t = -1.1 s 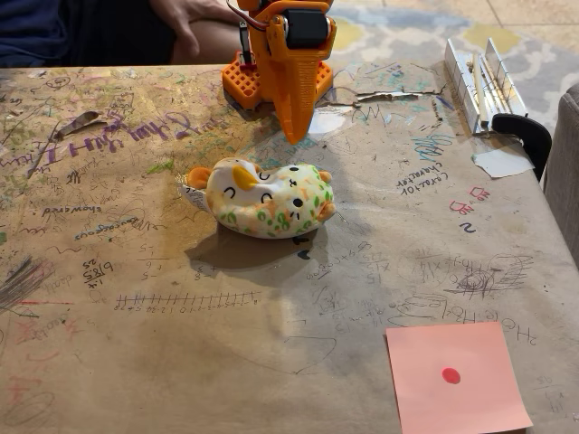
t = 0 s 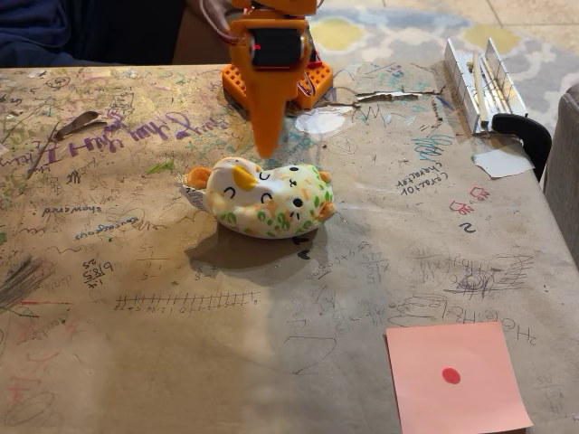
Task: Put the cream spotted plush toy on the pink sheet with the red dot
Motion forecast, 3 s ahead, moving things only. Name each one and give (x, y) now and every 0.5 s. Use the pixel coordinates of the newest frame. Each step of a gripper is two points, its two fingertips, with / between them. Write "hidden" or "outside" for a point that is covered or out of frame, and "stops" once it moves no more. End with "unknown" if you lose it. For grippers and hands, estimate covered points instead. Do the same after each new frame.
cream spotted plush toy: (266, 199) (266, 199) (266, 199) (266, 199) (271, 116) (275, 49) hidden
orange robot gripper: (265, 157)/(266, 152) (304, 184)/(268, 167) (308, 202)/(271, 156) (298, 239)/(270, 179) (290, 149)/(272, 104) (283, 77)/(273, 43) outside

